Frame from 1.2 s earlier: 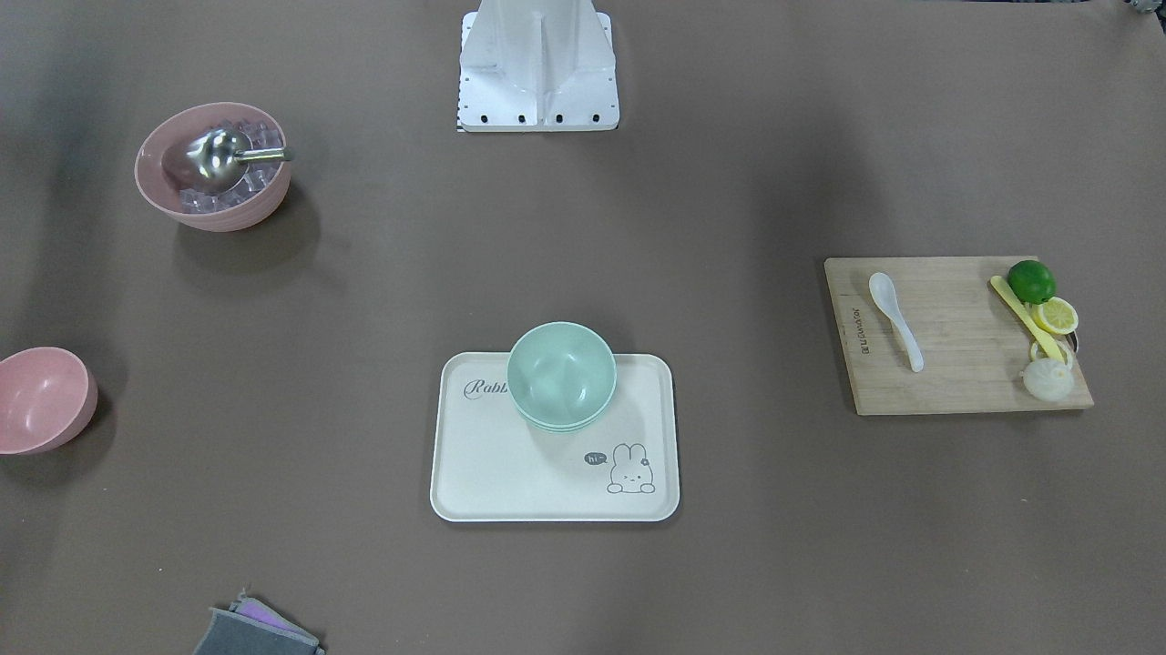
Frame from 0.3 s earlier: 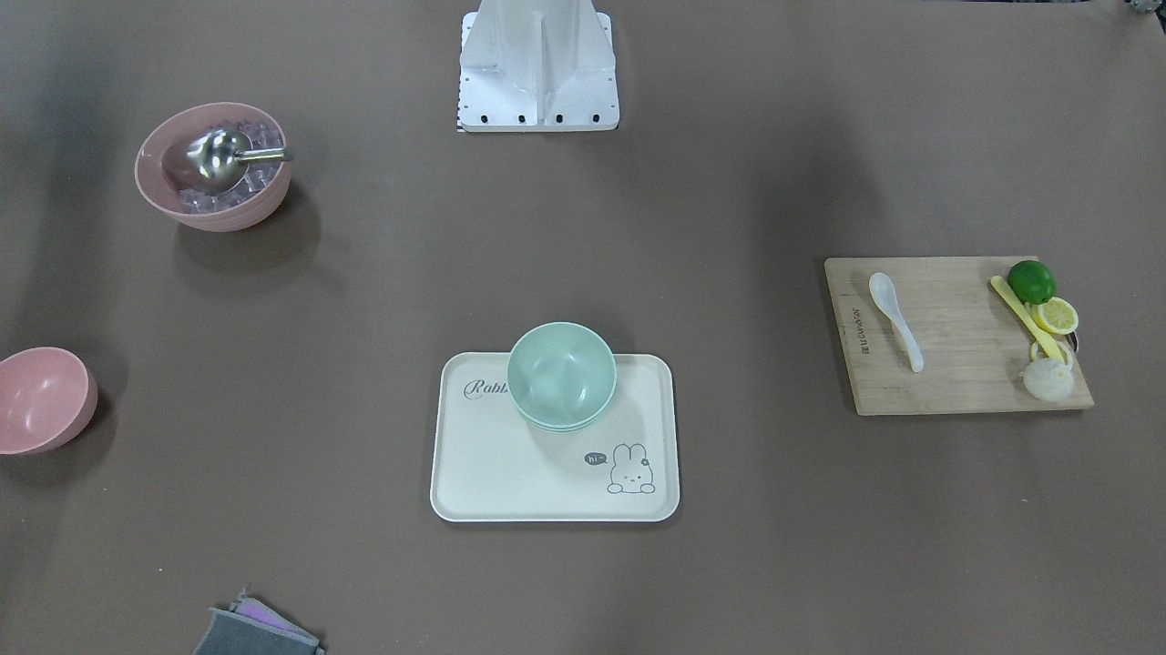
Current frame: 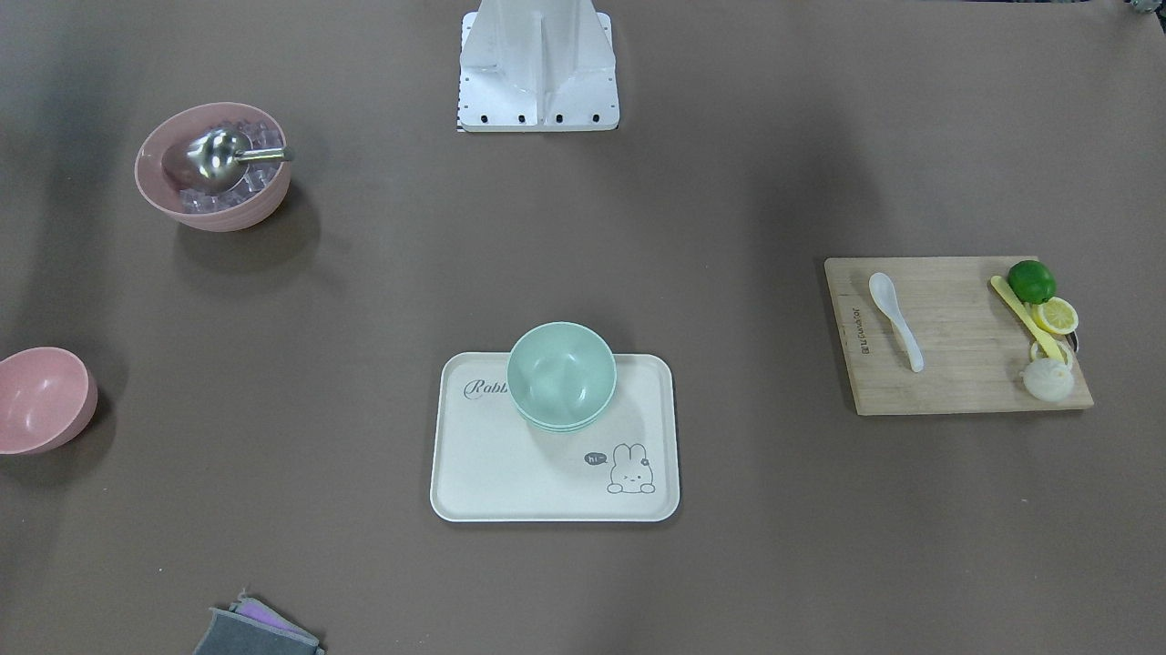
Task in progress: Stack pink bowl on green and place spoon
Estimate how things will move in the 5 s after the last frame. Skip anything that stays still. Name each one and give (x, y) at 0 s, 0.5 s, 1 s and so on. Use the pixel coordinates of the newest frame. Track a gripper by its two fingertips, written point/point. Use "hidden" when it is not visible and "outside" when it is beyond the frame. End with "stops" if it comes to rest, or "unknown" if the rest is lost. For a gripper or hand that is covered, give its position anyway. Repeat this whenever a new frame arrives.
small pink bowl: (38, 400) (39, 400) (39, 400) (40, 400) (62, 398) (170, 388) (339, 373) (468, 361) (532, 353) (567, 349) (567, 352)
robot's left gripper: outside outside outside outside outside outside/(1134, 225) (1032, 272)/(969, 279) (952, 310)/(895, 323) (949, 317)/(893, 331) (951, 323)/(898, 339) (932, 335)/(890, 350)
robot's right gripper: outside outside outside (54, 393)/outside (46, 402)/(19, 405) (66, 402)/(62, 402) (270, 384)/(266, 384) (463, 351)/(459, 350) (525, 343)/(521, 342) stops

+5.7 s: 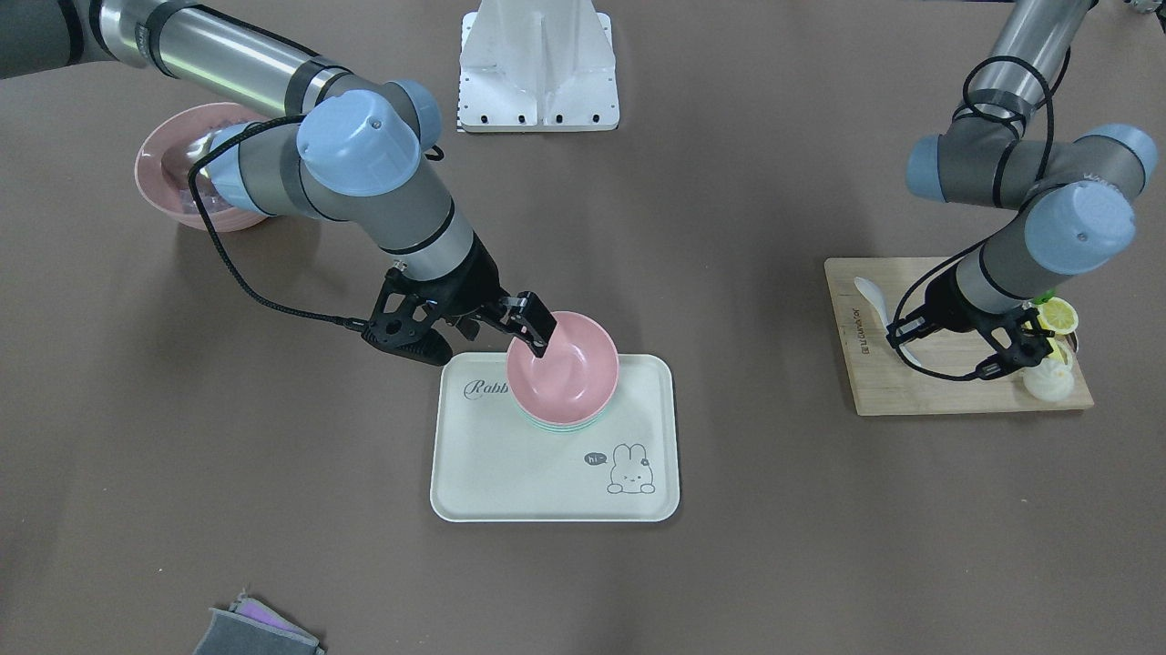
white spoon: (884, 318) (792, 317) (714, 327) (661, 356) (608, 385) (572, 405) stops
robot's left gripper: (896, 337)/(892, 339) (833, 331)/(830, 332) (699, 352)/(694, 353) (610, 385)/(606, 386) (586, 375)/(573, 378) (628, 363)/(575, 374) (836, 309)/(770, 309) (1117, 266)/(1041, 251) outside/(1138, 221) outside/(1130, 214) outside/(1128, 213)
robot's right gripper: (541, 352)/(478, 337) (489, 352)/(428, 336) (322, 359)/(261, 348) (221, 360)/(159, 352) (194, 359)/(133, 352) (166, 362)/(104, 355) (26, 356)/outside outside outside stops

